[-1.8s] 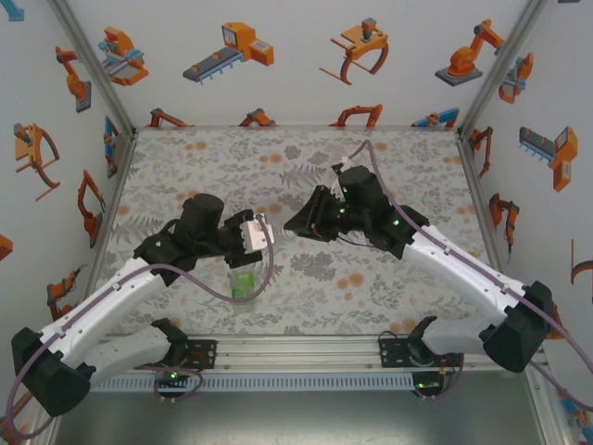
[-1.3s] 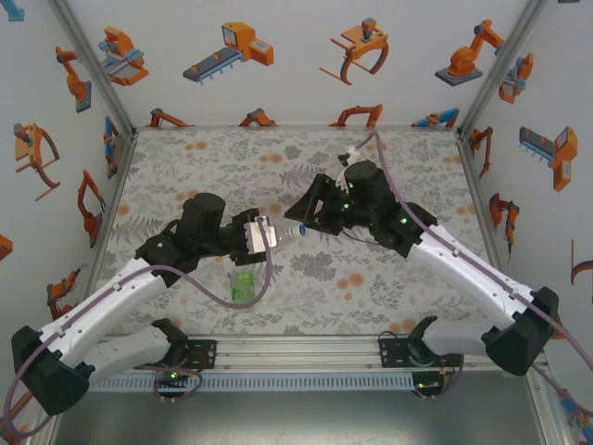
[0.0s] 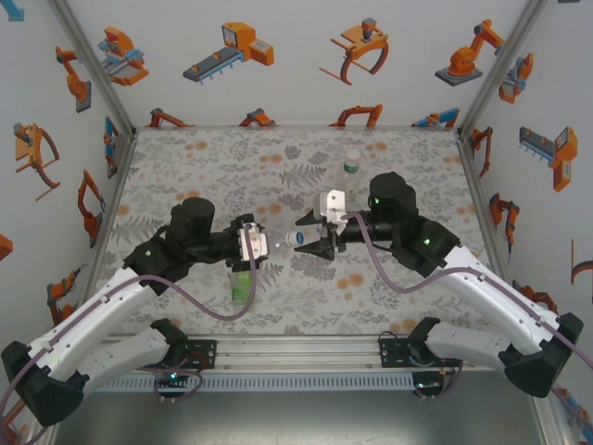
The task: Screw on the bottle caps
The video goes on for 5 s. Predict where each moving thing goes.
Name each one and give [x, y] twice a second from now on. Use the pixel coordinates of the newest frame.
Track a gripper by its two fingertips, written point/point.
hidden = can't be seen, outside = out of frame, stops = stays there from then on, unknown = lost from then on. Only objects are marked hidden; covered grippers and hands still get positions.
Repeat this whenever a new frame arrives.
robot's right gripper: [292, 243]/[292, 220] [289, 241]/[290, 227] [288, 226]/[293, 215] [295, 208]/[304, 213] [297, 192]/[316, 186] [295, 240]/[299, 213] [294, 250]/[295, 230] [289, 247]/[289, 234] [284, 227]/[290, 220] [298, 209]/[306, 213] [293, 210]/[310, 195]

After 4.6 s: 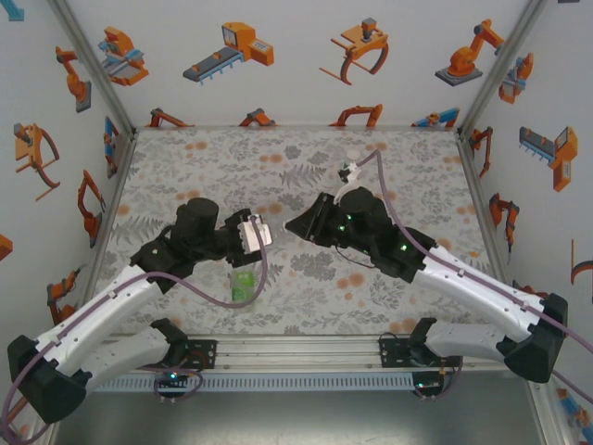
clear plastic bottle: [261, 237] [262, 246] [262, 252] [263, 254] [263, 254] [263, 254] [263, 245] [264, 239] [263, 246] [262, 251] [263, 252]
blue and white bottle cap: [290, 227] [293, 237] [294, 247] [294, 251] [293, 251] [293, 250] [293, 237] [295, 230] [294, 238] [292, 245] [293, 247]
robot's left gripper: [268, 224]/[273, 246] [269, 231]/[273, 254] [270, 243]/[272, 266] [271, 244]/[272, 267] [270, 245]/[272, 269] [271, 245]/[272, 268] [271, 231]/[275, 254] [272, 224]/[277, 246] [271, 234]/[274, 257] [270, 243]/[272, 266] [272, 243]/[273, 266]
robot's right gripper: [297, 208]/[305, 211] [293, 219]/[307, 197] [287, 253]/[286, 231] [286, 262]/[284, 242] [284, 260]/[283, 242] [286, 258]/[285, 243] [289, 223]/[297, 216] [300, 203]/[313, 211] [292, 228]/[299, 206] [290, 256]/[290, 234] [288, 253]/[288, 237]

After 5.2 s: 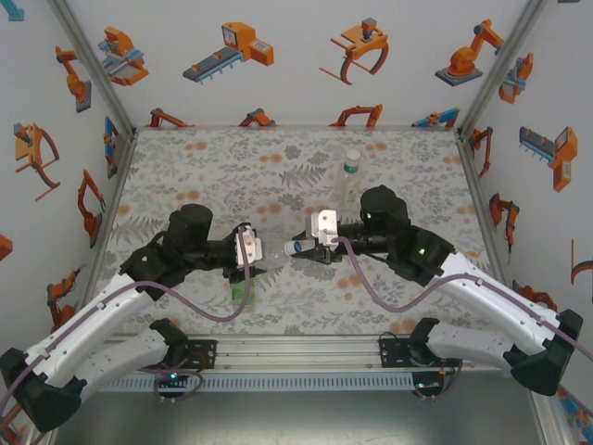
clear plastic bottle: [263, 252] [263, 246] [263, 240] [262, 249] [260, 254] [258, 256] [259, 244] [264, 235] [266, 234] [269, 233] [285, 204]
blue and white bottle cap: [294, 247] [293, 239] [293, 231] [293, 242] [292, 249] [290, 251] [288, 233] [295, 223] [294, 222] [293, 220] hidden
robot's left gripper: [271, 243]/[273, 266] [268, 233]/[272, 256] [270, 230]/[275, 251] [271, 238]/[274, 261] [270, 246]/[272, 269] [269, 247]/[270, 271] [266, 233]/[272, 256] [269, 225]/[276, 247] [270, 226]/[277, 248] [270, 224]/[277, 245] [249, 206]/[270, 236]
robot's right gripper: [288, 252]/[288, 237] [288, 219]/[296, 214] [297, 209]/[305, 211] [292, 238]/[301, 213] [291, 259]/[290, 237] [287, 258]/[285, 242] [288, 221]/[295, 214] [303, 209]/[312, 213] [300, 203]/[312, 211] [296, 201]/[303, 206] [304, 172]/[314, 176]

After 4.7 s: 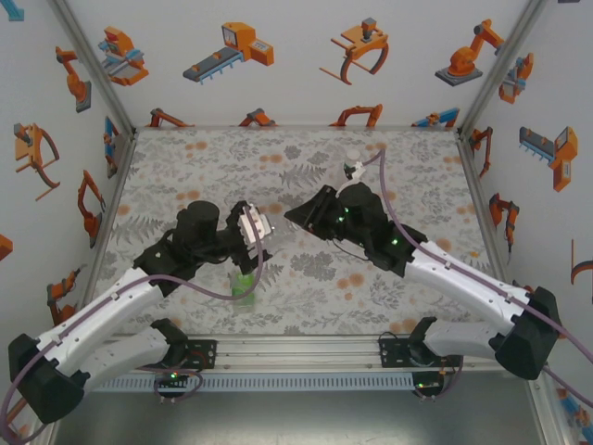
clear plastic bottle: [270, 233] [293, 192] [303, 187] [308, 187] [309, 187] [309, 187] [309, 187] [309, 187] [309, 187] hidden [309, 187]
blue and white bottle cap: [293, 219] hidden hidden hidden hidden hidden [309, 170] [309, 170] [309, 170] hidden hidden
bottle with lime green label: [243, 285] [243, 285] [243, 285] [243, 285] [243, 285] [243, 285] [243, 285] hidden hidden hidden [213, 221]
robot's left gripper: [268, 218]/[279, 247] [229, 199]/[257, 220] [224, 221]/[250, 228] [223, 223]/[249, 228] [218, 231]/[244, 228] [226, 266]/[252, 260] [233, 287]/[255, 282] [237, 287]/[257, 283] [239, 280]/[257, 277] [205, 224]/[225, 225] [206, 214]/[224, 224]
robot's right gripper: [298, 200]/[305, 205] [299, 154]/[310, 154] [301, 155]/[312, 152] [299, 155]/[314, 152] [300, 143]/[319, 139] [310, 149]/[329, 146] [317, 163]/[335, 160] [315, 166]/[334, 164] [315, 170]/[332, 168] [290, 180]/[307, 177] [258, 203]/[274, 197]

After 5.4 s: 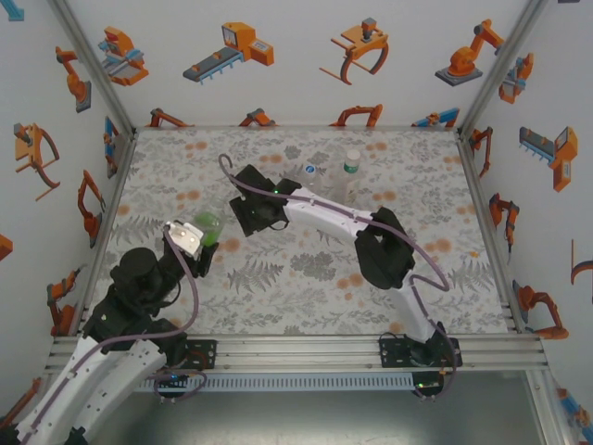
bottle with lime green label: [207, 226] [183, 222] [182, 219] [187, 217] [202, 213] [219, 208] [234, 204] [239, 206] stops
robot's left gripper: [199, 221]/[218, 233] [166, 218]/[189, 226] [171, 217]/[193, 225] [175, 216]/[197, 224] [193, 216]/[213, 227] [223, 208]/[239, 221] [236, 201]/[248, 215] stops
robot's right gripper: [241, 218]/[255, 212] [239, 222]/[252, 215] [239, 219]/[250, 214] [239, 223]/[249, 217] [259, 227]/[269, 221] [306, 254]/[316, 251] [315, 262]/[327, 260] [314, 253]/[328, 251] [313, 256]/[327, 255] [314, 258]/[328, 257] [315, 260]/[329, 259]

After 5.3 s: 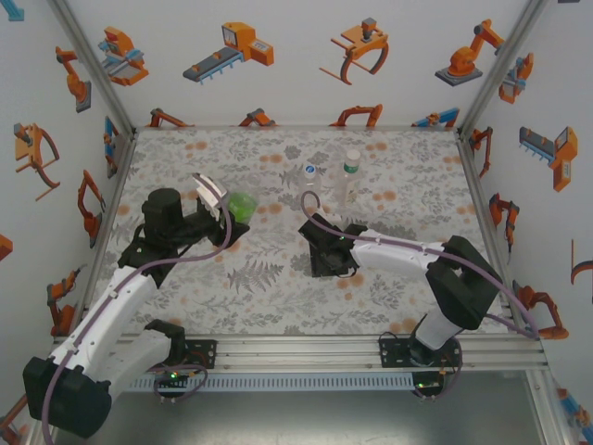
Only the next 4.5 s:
robot's right gripper: [316, 260]/[330, 259] [316, 259]/[329, 258] [315, 261]/[329, 260] [314, 262]/[326, 261] [314, 257]/[320, 258] [325, 254]/[333, 259] [326, 250]/[338, 254] [319, 247]/[332, 248] [312, 244]/[327, 244] [311, 253]/[325, 252]

